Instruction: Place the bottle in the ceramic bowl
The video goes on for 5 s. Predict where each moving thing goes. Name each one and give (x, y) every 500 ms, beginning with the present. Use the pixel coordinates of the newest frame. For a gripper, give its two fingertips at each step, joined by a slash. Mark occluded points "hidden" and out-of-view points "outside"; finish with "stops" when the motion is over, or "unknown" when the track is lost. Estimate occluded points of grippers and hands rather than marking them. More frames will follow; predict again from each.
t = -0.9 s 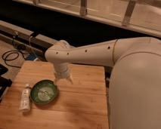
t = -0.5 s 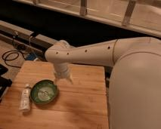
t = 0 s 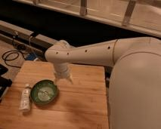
robot's right gripper: (57, 84)/(72, 83) (57, 84)/(72, 83) (57, 84)/(72, 83) (53, 81)/(69, 79) (36, 79)/(52, 75) (35, 79)/(51, 74) (34, 80)/(49, 75) (13, 82)/(29, 74) (7, 84)/(23, 74) (8, 87)/(23, 77) (7, 91)/(22, 81)

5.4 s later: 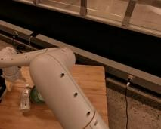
clear plastic bottle with white label: (26, 99) (26, 99) (26, 99) (26, 99) (26, 99) (27, 99) (26, 94) (25, 88) (34, 89) (39, 91) (42, 93)
robot's right gripper: (10, 91)/(24, 82) (10, 91)/(24, 82) (16, 93)/(30, 85) (20, 97)/(33, 89) (22, 96)/(28, 91) (24, 93)/(25, 92) (20, 87)/(21, 86) (17, 80)/(18, 79) (31, 79)/(32, 78) (42, 85)/(43, 85) (37, 88)/(47, 82)

